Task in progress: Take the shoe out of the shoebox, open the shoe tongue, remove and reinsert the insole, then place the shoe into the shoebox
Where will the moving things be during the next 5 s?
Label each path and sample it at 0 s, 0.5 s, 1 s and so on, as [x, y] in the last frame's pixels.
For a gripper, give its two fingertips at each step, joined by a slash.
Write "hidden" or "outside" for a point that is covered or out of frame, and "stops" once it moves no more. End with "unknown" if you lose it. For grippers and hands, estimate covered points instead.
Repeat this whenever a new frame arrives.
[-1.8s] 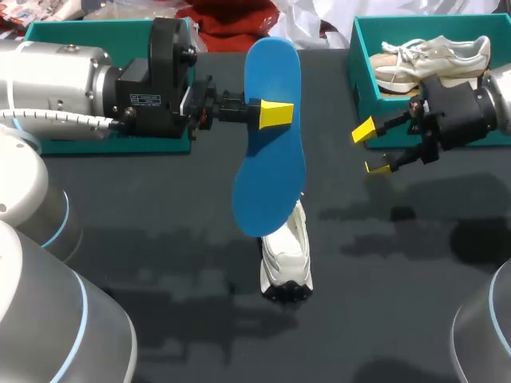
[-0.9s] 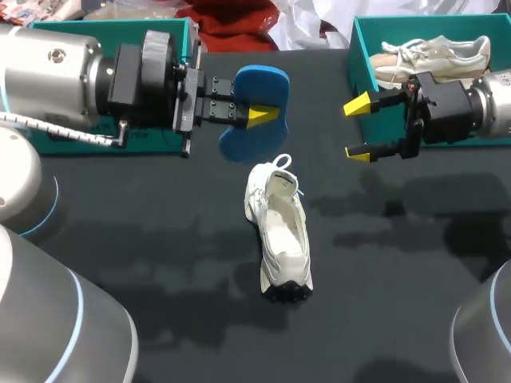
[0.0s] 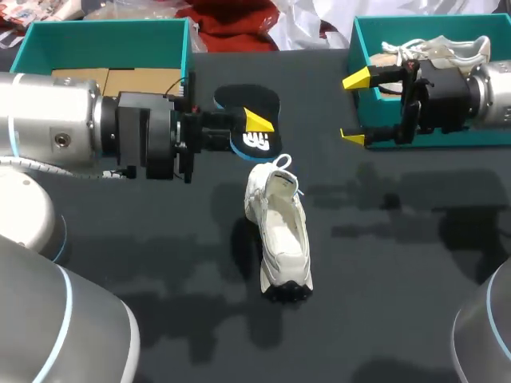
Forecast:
black and blue insole: [250, 121] [252, 136] [255, 134] [259, 132] [267, 127] [273, 126] [275, 124] [278, 121] [284, 134] [287, 144] [287, 145]
robot's left gripper: [271, 132]/[271, 135] [271, 159]/[271, 161] [271, 167]/[271, 169] [280, 154]/[279, 156] [291, 148]/[291, 150] [296, 147]/[295, 149] [300, 145]/[299, 146] [304, 147]/[303, 149] [292, 140]/[284, 161] [253, 127]/[241, 158] [244, 88]/[219, 121]
robot's right gripper: [342, 88]/[340, 131] [328, 80]/[323, 125] [316, 82]/[312, 126] [297, 92]/[295, 131] [290, 101]/[288, 136] [274, 109]/[274, 125] [271, 117]/[271, 123] [273, 122]/[273, 124] [279, 131]/[279, 133] [281, 144]/[281, 146] [281, 144]/[281, 146]

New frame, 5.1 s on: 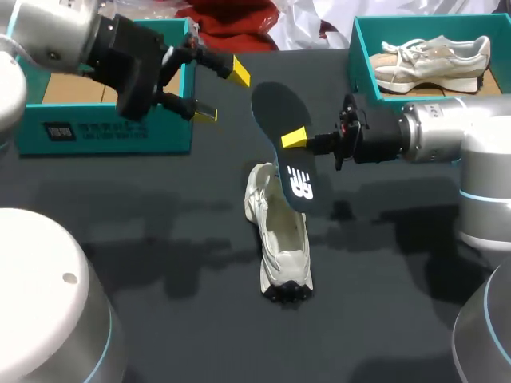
robot's left gripper: [246, 84]/[217, 115] [255, 32]/[218, 68] [291, 25]/[242, 52] [316, 40]/[261, 49] [315, 40]/[259, 37] [296, 67]/[240, 71] [275, 82]/[222, 101] [267, 82]/[229, 118] [257, 83]/[231, 124] [246, 96]/[232, 136] [252, 108]/[242, 145]

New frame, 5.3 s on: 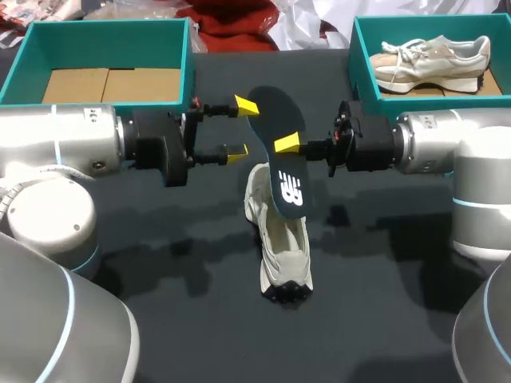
black and blue insole: [281, 151] [278, 153] [275, 155] [272, 157] [263, 160] [245, 178] [233, 194] [228, 203] [233, 210] [236, 218] [234, 229]
robot's left gripper: [256, 113]/[247, 149] [264, 124]/[259, 147] [276, 132]/[273, 146] [279, 138]/[278, 142] [273, 142]/[272, 144] [252, 156]/[251, 159] [232, 162]/[231, 165] [237, 186]/[236, 189] [237, 193]/[236, 196] [246, 203]/[245, 206] [246, 230]/[245, 233]
robot's right gripper: [274, 148]/[274, 151] [269, 152]/[269, 154] [267, 154]/[267, 156] [265, 155]/[264, 157] [278, 153]/[276, 168] [295, 152]/[291, 178] [318, 172]/[311, 178] [347, 195]/[342, 187] [351, 218]/[347, 197] [352, 244]/[349, 213] [354, 263]/[345, 225]

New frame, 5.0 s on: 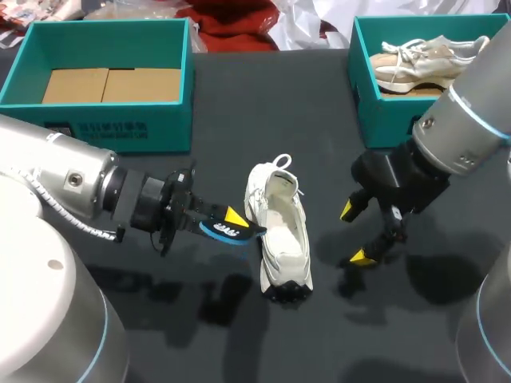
black and blue insole: [234, 229] [244, 235] [254, 241] [261, 242] [267, 245] [271, 252] [279, 270] [283, 275] [287, 281] [291, 283] [296, 268]
robot's left gripper: [246, 230]/[245, 233] [251, 233]/[250, 236] [271, 240]/[270, 243] [281, 236]/[281, 239] [289, 238]/[289, 242] [290, 246]/[290, 249] [296, 263]/[296, 266] [295, 270]/[295, 274] [293, 276]/[293, 279] [304, 271]/[303, 274] [313, 246]/[313, 249]
robot's right gripper: [354, 263]/[345, 225] [349, 268]/[342, 230] [345, 269]/[338, 228] [343, 268]/[338, 228] [336, 265]/[334, 226] [324, 266]/[323, 228] [320, 269]/[318, 231] stops

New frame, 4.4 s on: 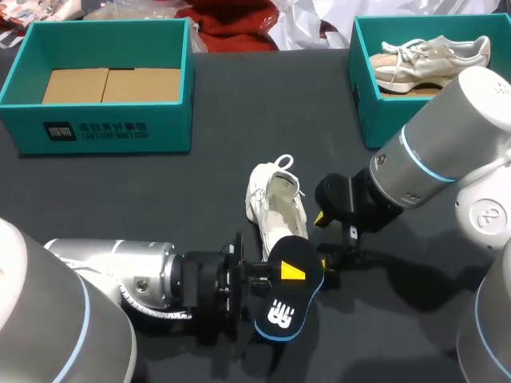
black and blue insole: [291, 286] [295, 271] [299, 257] [290, 247] [280, 237] [271, 227] [266, 229] [265, 229] [268, 229] [268, 240] [269, 244]
robot's left gripper: [304, 281]/[304, 284] [312, 245]/[311, 248] [310, 247]/[310, 250] [289, 205]/[289, 208] [278, 199]/[278, 202] [283, 217]/[283, 220] [278, 222]/[278, 226] [283, 225]/[283, 228] [287, 224]/[287, 227] [283, 236]/[282, 240] [283, 247]/[283, 250]

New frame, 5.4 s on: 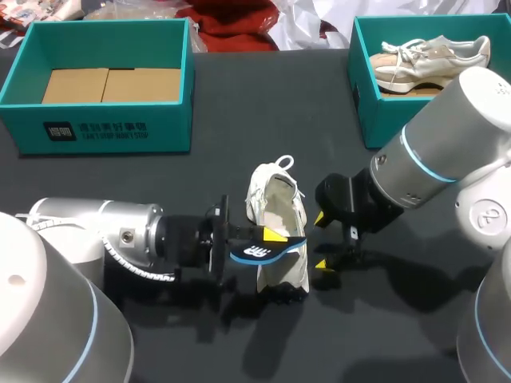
black and blue insole: [270, 247] [270, 247] [271, 249] [268, 252] [274, 252] [273, 249] [273, 246] [273, 242] [275, 237] [279, 240] [282, 244]
robot's left gripper: [286, 244]/[286, 248] [287, 243]/[287, 247] [288, 241]/[288, 244] [286, 248]/[286, 251] [291, 249]/[291, 252] [288, 246]/[288, 249] [287, 241]/[288, 244] [285, 240]/[285, 243] [286, 239]/[286, 242] [288, 239]/[288, 242] [289, 230]/[289, 245]

